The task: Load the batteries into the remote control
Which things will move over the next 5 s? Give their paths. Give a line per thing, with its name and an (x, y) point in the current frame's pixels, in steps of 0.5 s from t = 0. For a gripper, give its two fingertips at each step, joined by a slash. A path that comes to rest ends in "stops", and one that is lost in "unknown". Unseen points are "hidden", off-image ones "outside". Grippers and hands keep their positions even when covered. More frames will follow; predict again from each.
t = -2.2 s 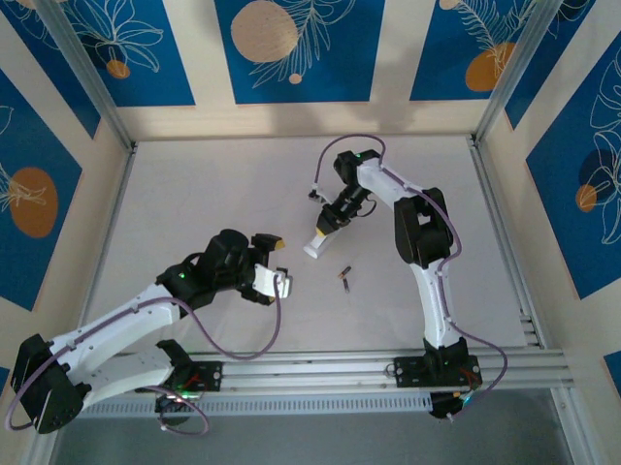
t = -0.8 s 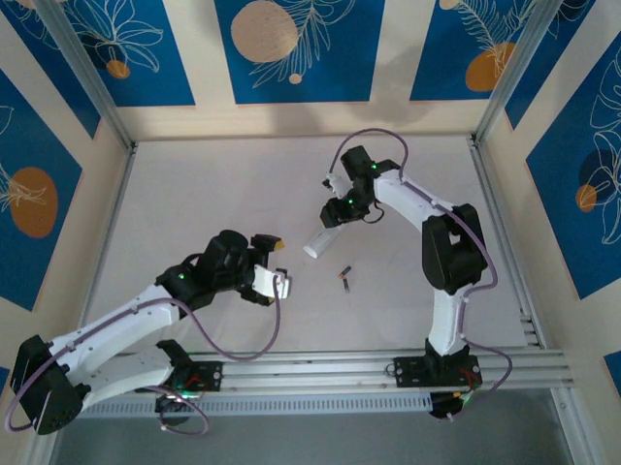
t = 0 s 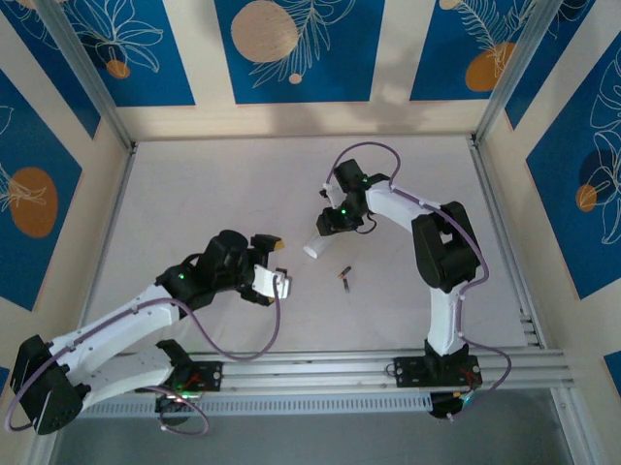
robot's right gripper: (322, 232)/(333, 230) (321, 235)/(331, 233) (321, 236)/(330, 234) (320, 235)/(328, 233) (317, 236)/(329, 233) (317, 234)/(331, 230) (320, 219)/(323, 218) (320, 237)/(322, 237) (316, 234)/(318, 233) (318, 223)/(320, 222) (319, 233)/(322, 232)

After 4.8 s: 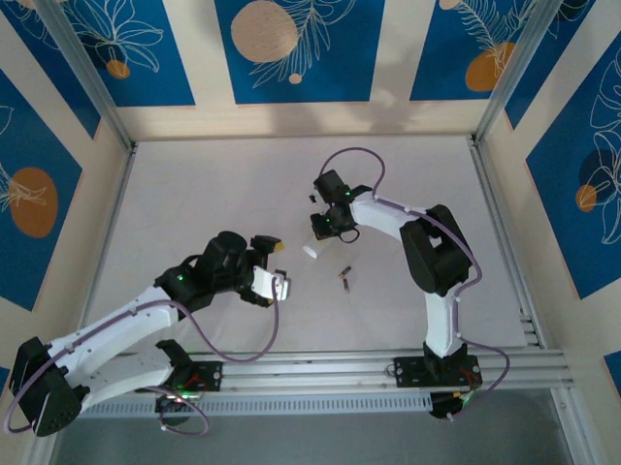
long white remote control: (327, 235) (327, 235) (327, 235) (327, 235) (332, 227) (355, 177) (367, 150) (371, 149) (370, 173) (365, 215) (364, 226)
robot's left gripper: (282, 248)/(277, 286) (291, 218)/(305, 254) (334, 200)/(357, 216) (335, 217)/(351, 228) (339, 215)/(348, 219) (361, 143)/(368, 144) (378, 120)/(378, 119) (379, 119)/(377, 119) (272, 142)/(298, 139) (220, 237)/(254, 237) (229, 254)/(260, 251)
robot's right gripper: (319, 233)/(321, 233) (339, 213)/(357, 215) (401, 216)/(430, 232) (398, 223)/(425, 238) (400, 218)/(425, 235) (387, 193)/(406, 197) (361, 175)/(372, 167) (357, 162)/(362, 159) (351, 194)/(364, 195) (356, 230)/(370, 229) (354, 227)/(377, 226)

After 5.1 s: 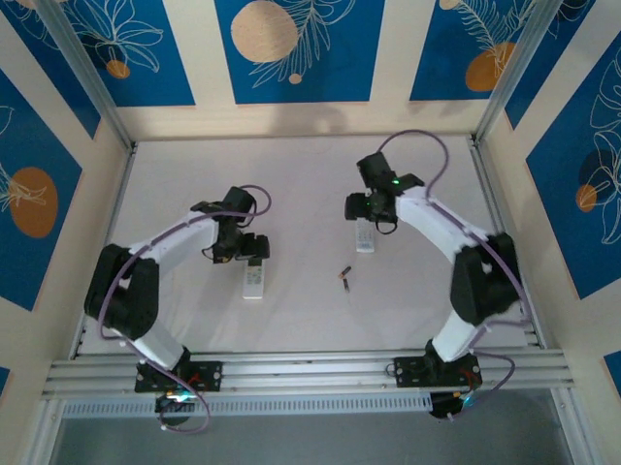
white remote control with display: (254, 276) (253, 276) (286, 209) (310, 163) (316, 153) (323, 161) (315, 174) (307, 183) (312, 166) (312, 167) (300, 188)
white battery cover: hidden hidden hidden hidden hidden hidden hidden hidden (327, 179) (327, 185) (352, 222)
robot's left gripper: (233, 259)/(263, 256) (246, 268)/(264, 268) (279, 217)/(292, 215) (313, 139)/(312, 140) (319, 137)/(316, 137) (302, 150)/(310, 147) (300, 175)/(310, 168) (308, 173)/(310, 171) (309, 153)/(310, 152) (308, 149)/(308, 149) (281, 160)/(282, 159)
robot's right gripper: (354, 213)/(380, 214) (358, 219)/(387, 222) (354, 191)/(381, 199) (329, 176)/(337, 173) (311, 171)/(313, 169) (314, 175)/(325, 171) (308, 203)/(322, 192) (301, 199)/(329, 182) (328, 182)/(345, 194) (323, 176)/(326, 179) (354, 206)/(356, 207)

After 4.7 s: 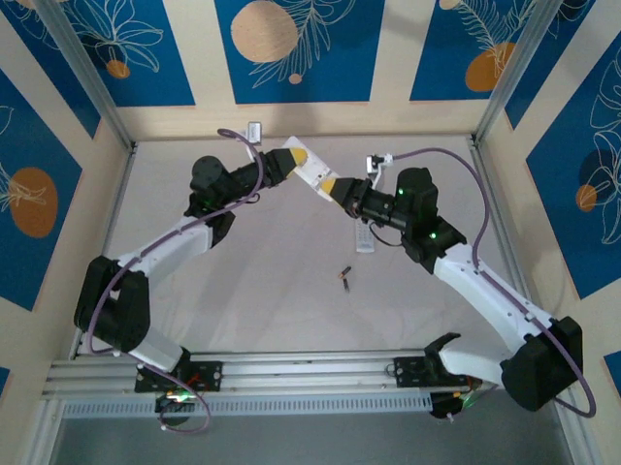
white remote control with display: (311, 169) (292, 201) (283, 218) (290, 222) (289, 220) (287, 226) (284, 254) (284, 267) stops
white battery cover: (327, 188) (369, 245) (386, 271) stops
robot's left gripper: (303, 153)/(304, 152) (283, 185)/(283, 184) (280, 209)/(282, 208) (291, 211)/(292, 210) (291, 210)/(292, 210) (218, 195)/(249, 211) (221, 235)/(246, 268) (230, 239)/(251, 274) (232, 234)/(256, 265) stops
robot's right gripper: (326, 185)/(328, 188) (371, 231)/(373, 233) (380, 269)/(391, 274) (297, 229)/(325, 214) (287, 235)/(298, 224) (289, 239)/(297, 224) (284, 271)/(287, 258) (291, 263)/(300, 242) (345, 248)/(355, 253) (342, 268)/(350, 273) (344, 271)/(347, 273)

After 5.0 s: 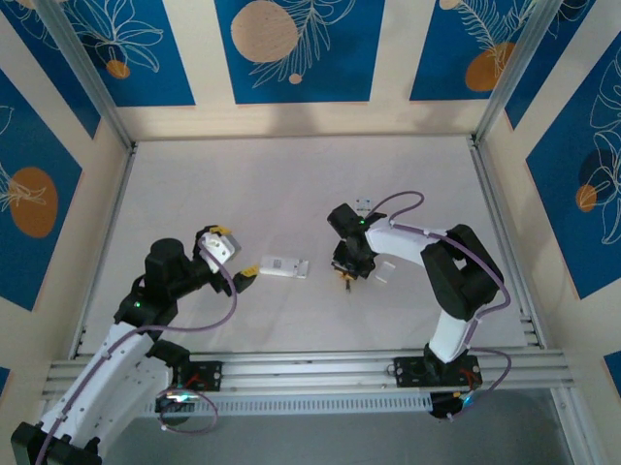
black and copper battery: (346, 273) (317, 264) (300, 260) (301, 267) stops
black and copper battery: (348, 286) (362, 287) (372, 288) (378, 288) stops
robot's left gripper: (232, 234)/(256, 264) (229, 233)/(254, 263) (227, 232)/(253, 263) (227, 233)/(253, 263) (227, 233)/(253, 263) (227, 233)/(253, 263) (227, 233)/(253, 263) (228, 233)/(253, 263) (229, 228)/(256, 234) (238, 254)/(264, 250) (240, 257)/(265, 252)
robot's right gripper: (343, 271)/(347, 273) (302, 247)/(302, 247) (300, 258)/(302, 258) (300, 269)/(303, 269) (298, 272)/(304, 273) (298, 273)/(303, 274) (300, 269)/(303, 270) (297, 268)/(304, 269) (303, 264)/(309, 265) (299, 262)/(304, 264) (299, 265)/(303, 266)

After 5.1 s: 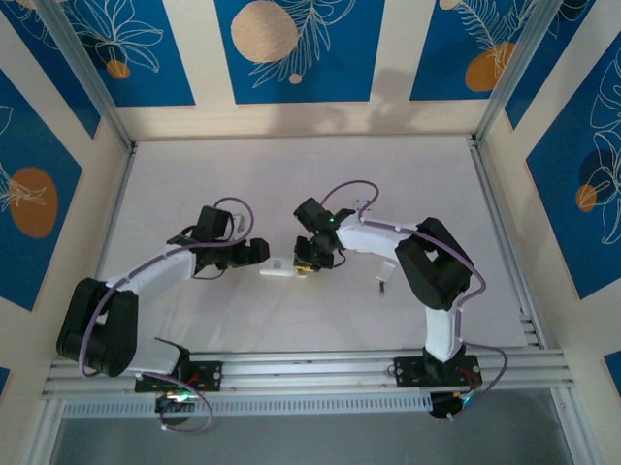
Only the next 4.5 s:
robot's left gripper: (241, 258)/(266, 253) (253, 266)/(268, 262) (255, 269)/(267, 266) stops

